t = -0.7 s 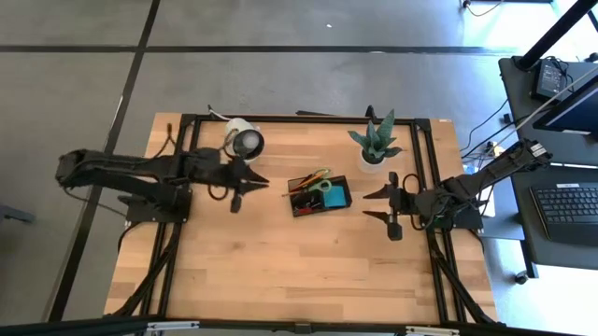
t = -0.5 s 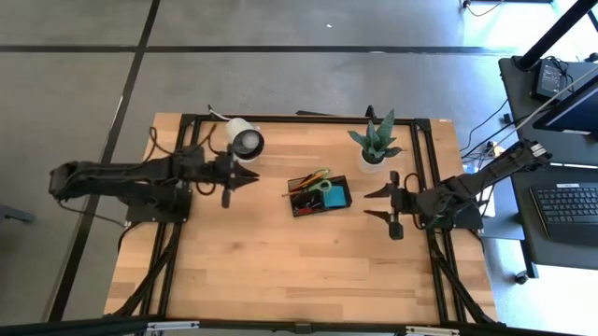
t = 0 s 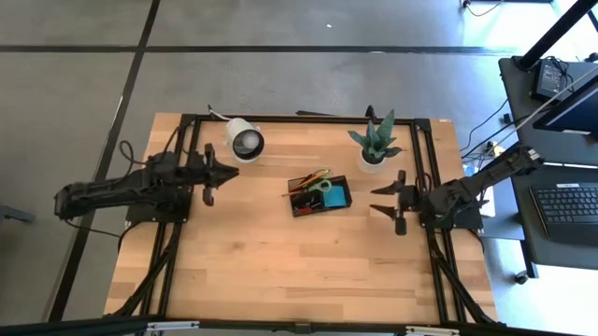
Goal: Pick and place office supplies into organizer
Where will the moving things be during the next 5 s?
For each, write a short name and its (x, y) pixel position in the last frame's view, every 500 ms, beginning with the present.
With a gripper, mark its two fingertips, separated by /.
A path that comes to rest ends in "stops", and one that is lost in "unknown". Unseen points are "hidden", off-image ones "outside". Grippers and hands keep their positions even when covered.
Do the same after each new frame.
robot's right gripper: (370, 206)/(371, 193) (380, 200)/(381, 188) (382, 200)/(383, 187) (382, 200)/(383, 187) (383, 195)/(384, 182) (379, 188)/(382, 174) (381, 161)/(388, 149) (376, 167)/(381, 155) stops

